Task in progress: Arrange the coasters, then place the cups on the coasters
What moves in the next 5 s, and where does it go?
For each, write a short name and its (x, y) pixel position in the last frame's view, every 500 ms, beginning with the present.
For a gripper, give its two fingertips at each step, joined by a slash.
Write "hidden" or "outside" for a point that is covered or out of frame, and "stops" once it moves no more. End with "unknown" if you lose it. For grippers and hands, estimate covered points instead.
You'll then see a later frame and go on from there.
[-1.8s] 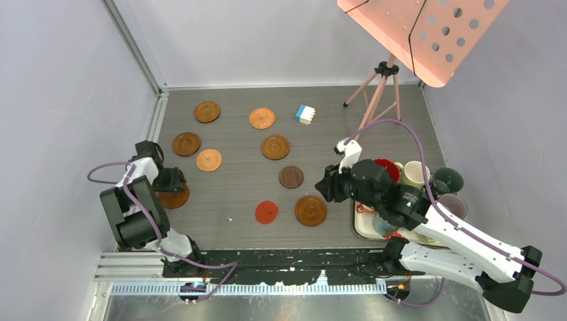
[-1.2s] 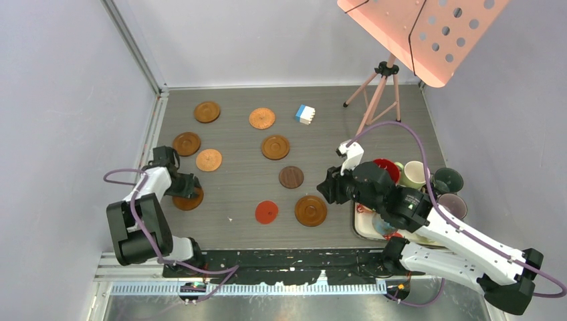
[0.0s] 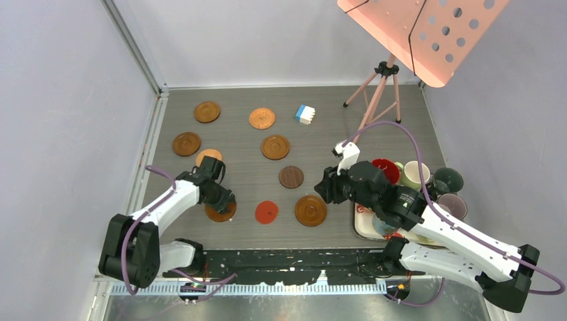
light orange coaster: (209, 160) hidden hidden hidden (209, 160) (209, 160) (213, 161) (232, 168) (249, 177) (258, 182) (258, 180)
robot's left gripper: (229, 209)/(233, 203) (235, 211)/(239, 206) (229, 186)/(236, 178) (202, 166)/(212, 155) (205, 162)/(214, 150) (211, 159)/(220, 147) (215, 161)/(224, 149) (238, 167)/(248, 157) (254, 176)/(265, 166) (263, 180)/(274, 171) (261, 173)/(274, 165)

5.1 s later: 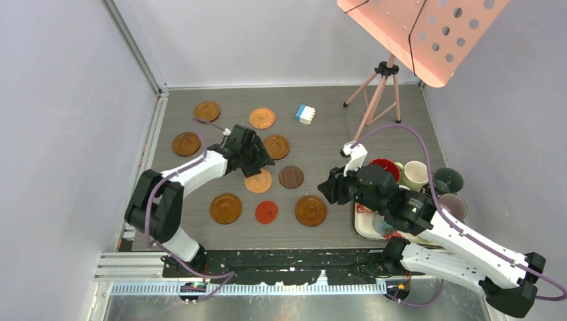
brown wooden coaster: (186, 144) (186, 144) (186, 144) (186, 144) (186, 144) (191, 147) (204, 156) (211, 163) (216, 168) stops
robot's left gripper: (260, 170)/(273, 162) (214, 148)/(223, 137) (190, 143)/(194, 132) (189, 146)/(192, 135) (191, 146)/(193, 135) (196, 149)/(199, 138) (209, 159)/(213, 148) (216, 167)/(221, 156) (222, 172)/(227, 162) (224, 177)/(230, 166) (213, 169)/(222, 160)
robot's right gripper: (319, 186)/(328, 182) (317, 187)/(326, 182) (315, 187)/(324, 182) (316, 186)/(325, 181) (317, 185)/(326, 181) (318, 185)/(327, 181) (320, 184)/(329, 180) (323, 185)/(332, 181) (321, 187)/(330, 183) (313, 188)/(322, 184) (291, 184)/(298, 182)

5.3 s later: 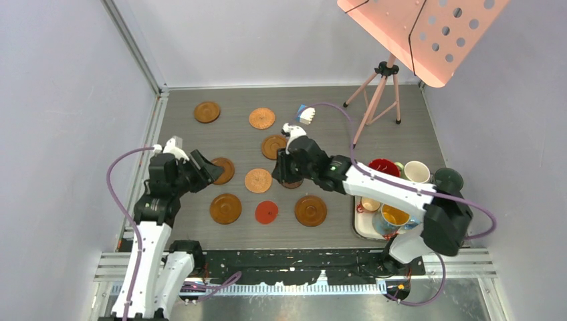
light orange coaster: (261, 118) (261, 118) (261, 118) (261, 118) (261, 118) (261, 118) (261, 118) (261, 118) (261, 120) (257, 124) (252, 133)
robot's left gripper: (210, 176)/(222, 169) (210, 187)/(224, 183) (208, 188)/(223, 185) (207, 188)/(222, 185) (206, 189)/(221, 186) stops
robot's right gripper: (273, 175)/(279, 173) (260, 173)/(265, 172) (257, 175)/(261, 174) (258, 172)/(262, 171) (254, 160)/(259, 160) (261, 113)/(266, 113) (261, 112)/(265, 113) (263, 122)/(267, 123) (258, 126)/(262, 127) (251, 129)/(254, 130) (240, 137)/(244, 138)

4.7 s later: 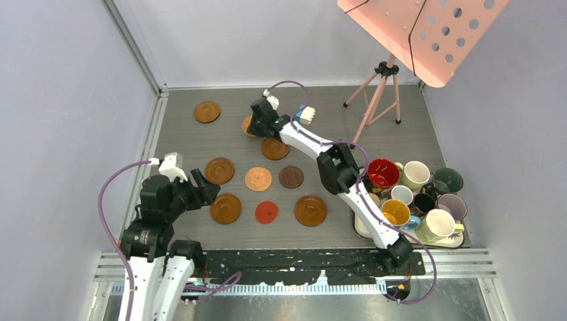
light orange coaster: (255, 126) (248, 139) (245, 142) stops
robot's left gripper: (202, 189)/(218, 186) (201, 189)/(218, 186) (201, 190)/(217, 186) (199, 189)/(216, 186) (198, 190)/(214, 185) (197, 182)/(213, 175) (193, 131)/(204, 120) (191, 104)/(194, 92) (198, 91)/(199, 83) (203, 106)/(203, 98) (205, 115)/(206, 107)
robot's right gripper: (247, 132)/(250, 133) (236, 141)/(240, 141) (232, 144)/(236, 145) (230, 149)/(234, 150) (229, 141)/(235, 141) (248, 125)/(272, 119) (284, 145)/(309, 136) (287, 152)/(310, 142) (284, 150)/(308, 140) (283, 148)/(307, 138) (286, 146)/(310, 136)

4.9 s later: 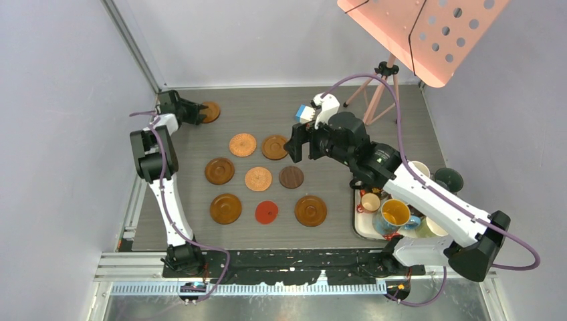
brown wooden coaster: (207, 112) (207, 114) (206, 119) (206, 127) (206, 135) (207, 140) stops
robot's left gripper: (204, 114)/(206, 106) (205, 116)/(207, 109) (202, 125)/(204, 118) (205, 136)/(208, 129) (211, 139)/(214, 132) (216, 140)/(219, 133) (218, 140)/(222, 133) (216, 134)/(221, 127) (209, 125)/(219, 119) (227, 180)/(241, 181) (213, 184)/(229, 187)
robot's right gripper: (285, 146)/(309, 136) (288, 147)/(312, 137) (290, 149)/(314, 139) (294, 152)/(317, 142) (299, 154)/(321, 144) (301, 156)/(323, 147) (301, 157)/(324, 148) (301, 158)/(324, 149) (318, 162)/(345, 161) (351, 168)/(376, 172) (365, 164)/(377, 167)

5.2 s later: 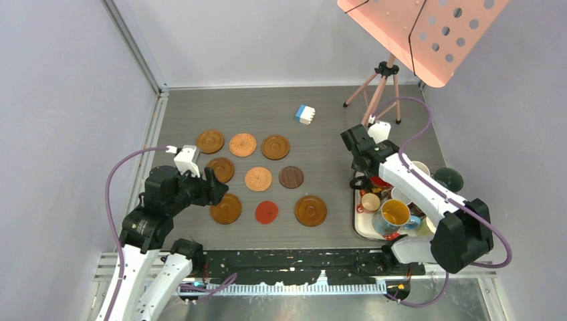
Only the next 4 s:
red cup: (384, 173) (382, 172) (368, 165) (348, 154) (302, 172) (285, 188) (281, 200) (273, 196) (264, 191)
robot's left gripper: (211, 184)/(227, 186) (210, 184)/(226, 186) (207, 184)/(225, 186) (205, 184)/(224, 185) (232, 175)/(247, 175) (231, 163)/(246, 163) (234, 177)/(248, 178) (249, 186)/(261, 188) (247, 189)/(254, 191)
robot's right gripper: (364, 165)/(375, 168) (366, 169)/(369, 169) (365, 157)/(367, 158) (334, 156)/(337, 156) (285, 192)/(286, 189) (269, 201)/(270, 199) (279, 223)/(279, 220) (269, 219)/(270, 217) (259, 211)/(259, 209)

